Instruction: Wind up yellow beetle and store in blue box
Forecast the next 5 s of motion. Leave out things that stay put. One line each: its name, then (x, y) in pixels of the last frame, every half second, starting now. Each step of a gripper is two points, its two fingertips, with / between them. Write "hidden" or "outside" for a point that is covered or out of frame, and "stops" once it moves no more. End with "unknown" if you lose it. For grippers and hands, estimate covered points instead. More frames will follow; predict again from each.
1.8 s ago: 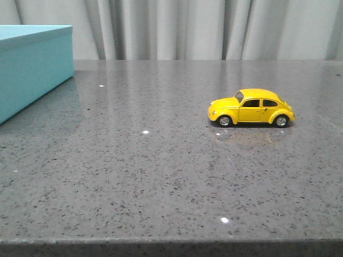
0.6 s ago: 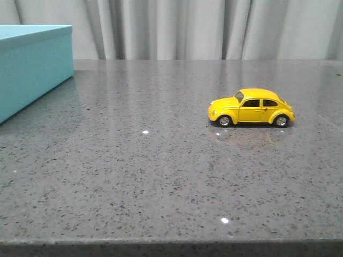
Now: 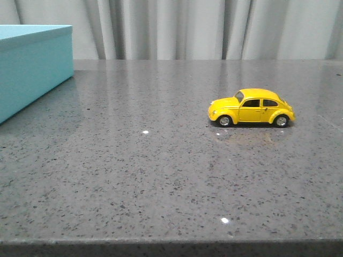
yellow toy beetle car: (251, 108) (251, 108) (251, 108) (251, 108) (251, 108) (251, 108) (251, 108) (251, 108) (250, 108) (258, 108) (267, 107)
right gripper: outside outside outside outside outside outside (253, 69)/(299, 74) (242, 92)/(286, 94) (238, 99)/(283, 101) (246, 100)/(291, 101) (274, 73)/(311, 76)

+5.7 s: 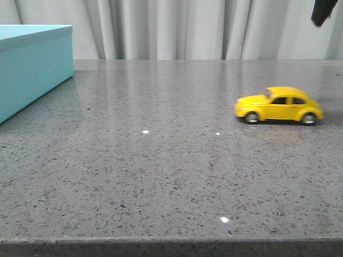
yellow toy beetle car: (279, 105) (157, 103) (60, 100) (59, 100) (58, 100) (58, 100) (58, 100) (55, 99) hidden hidden hidden
left gripper: outside outside outside outside outside (56, 78)/(65, 50) (69, 107)/(77, 81) (69, 111)/(77, 91) outside outside outside

